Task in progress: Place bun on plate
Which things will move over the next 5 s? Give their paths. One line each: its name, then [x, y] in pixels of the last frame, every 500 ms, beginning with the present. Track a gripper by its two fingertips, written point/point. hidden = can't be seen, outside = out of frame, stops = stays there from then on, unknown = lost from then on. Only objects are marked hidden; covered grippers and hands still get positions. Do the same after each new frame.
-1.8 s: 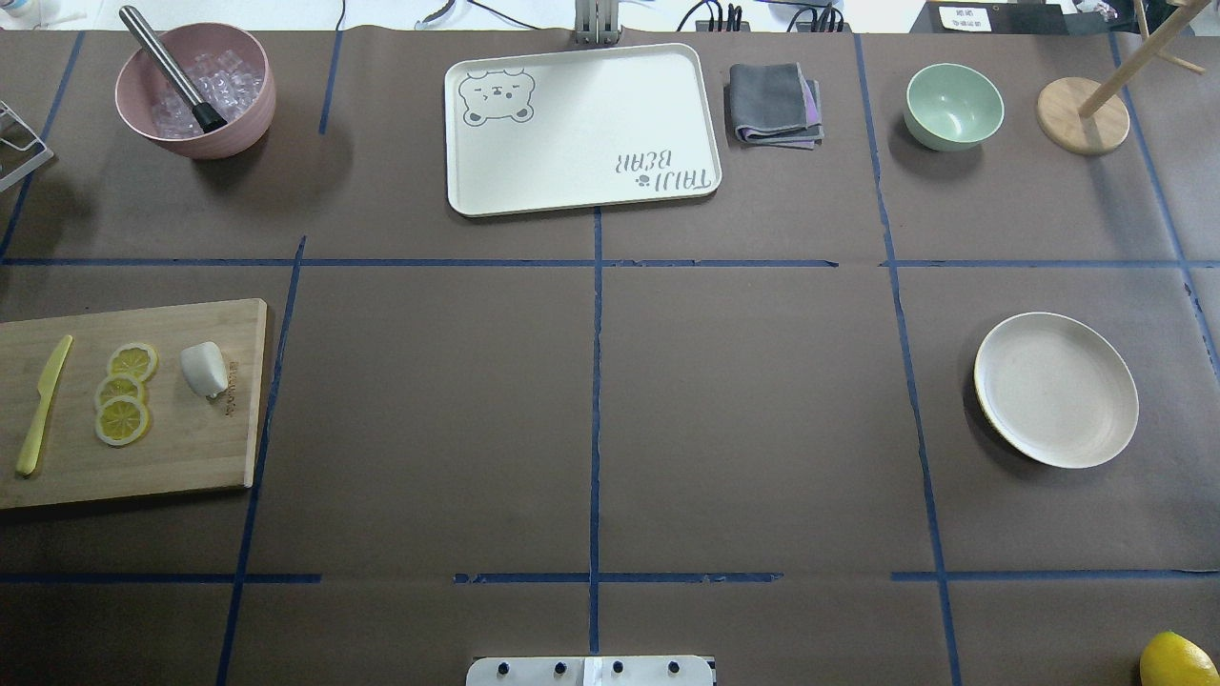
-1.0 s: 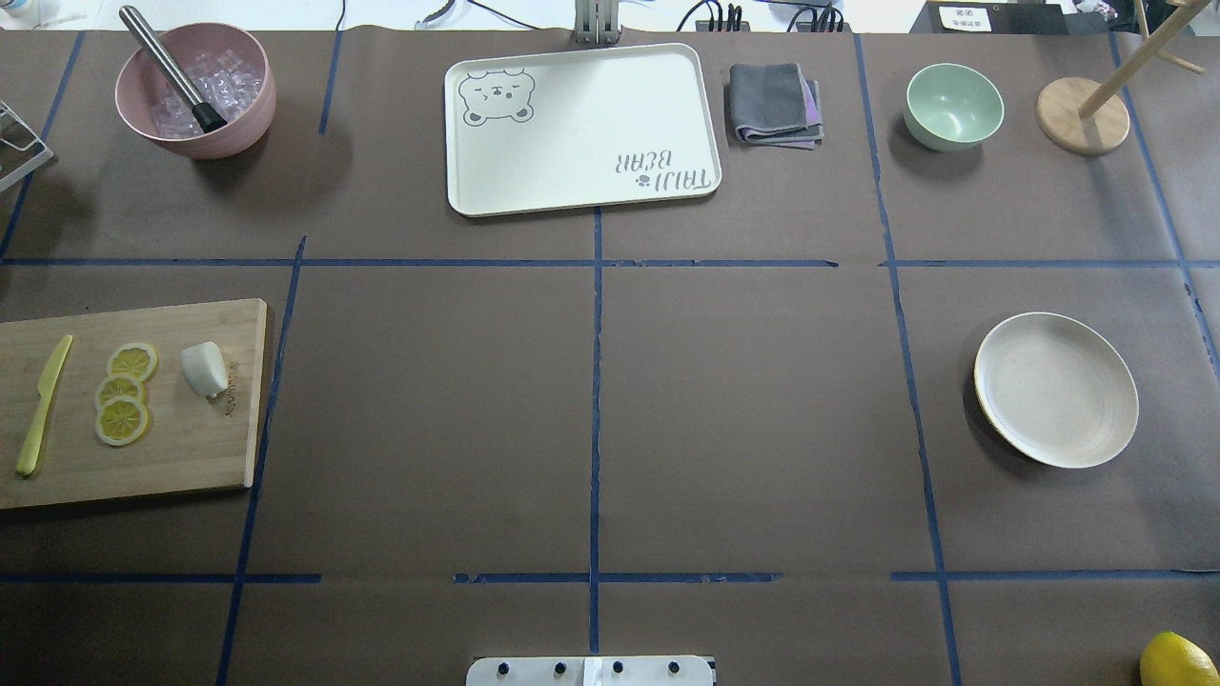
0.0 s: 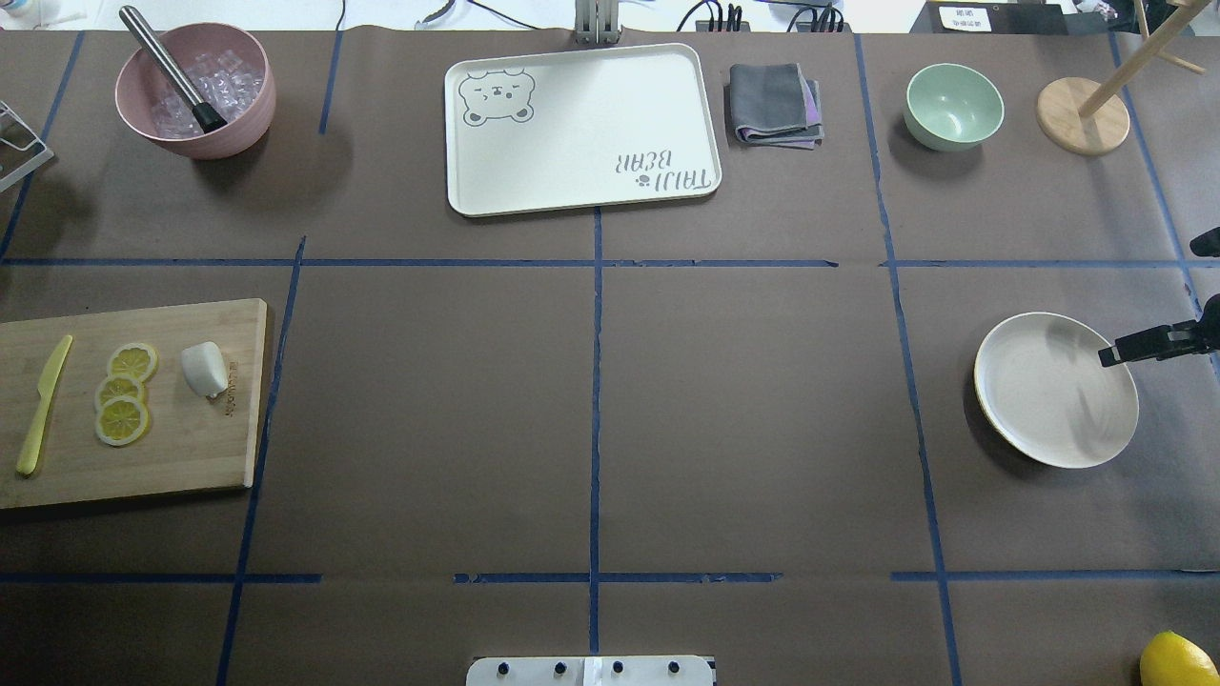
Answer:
round cream plate: [1056, 391] [1056, 391] [1042, 388] [980, 346] [811, 297] [652, 334] [599, 368] [589, 385] stops
robot's right gripper: [1102, 358]/[1154, 352] [1105, 378]/[1139, 374] [1111, 373]/[1114, 373] [1049, 332]/[1051, 331] [888, 288]/[889, 288] [711, 329]/[713, 330] [666, 383]/[668, 384] [662, 373]/[693, 378] [779, 264]/[849, 271] [1018, 208]/[1088, 194] outside

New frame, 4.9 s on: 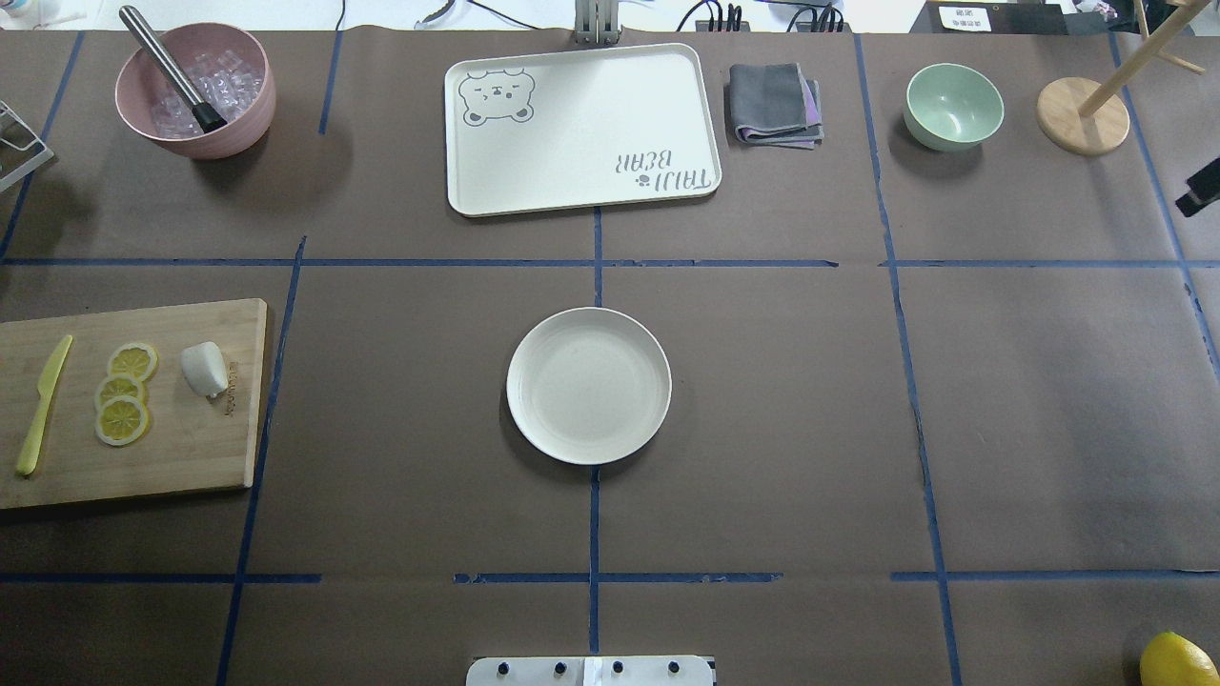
robot's left gripper: outside outside [24, 287]/[97, 293] [133, 354]/[206, 351] [152, 382]/[226, 367] [166, 395]/[233, 382] [207, 387]/[221, 384] [274, 350]/[283, 349] [413, 336]/[421, 335] [544, 361]/[556, 361] [575, 398]/[590, 399]
robot's right gripper: [1188, 213]/outside outside outside stops

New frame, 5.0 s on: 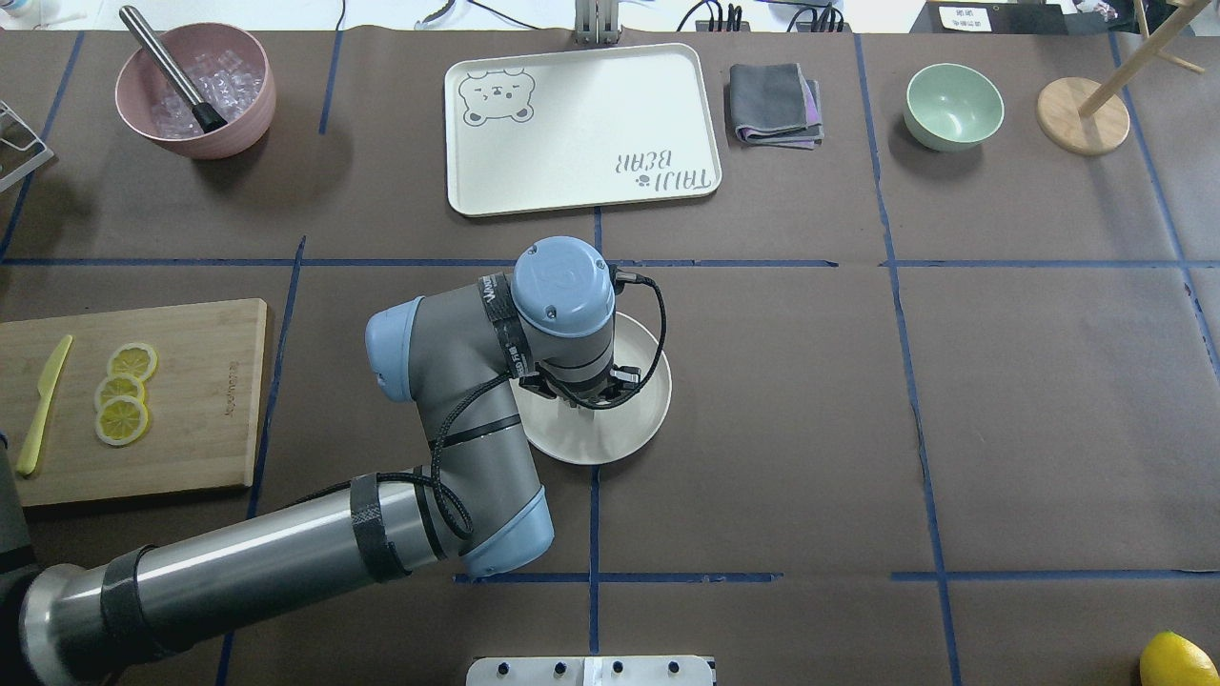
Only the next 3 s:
robot's left gripper: [575, 397]/[590, 398] [563, 398]/[610, 401] [501, 361]/[571, 365] [300, 295]/[368, 308] outside/[40, 248] outside outside

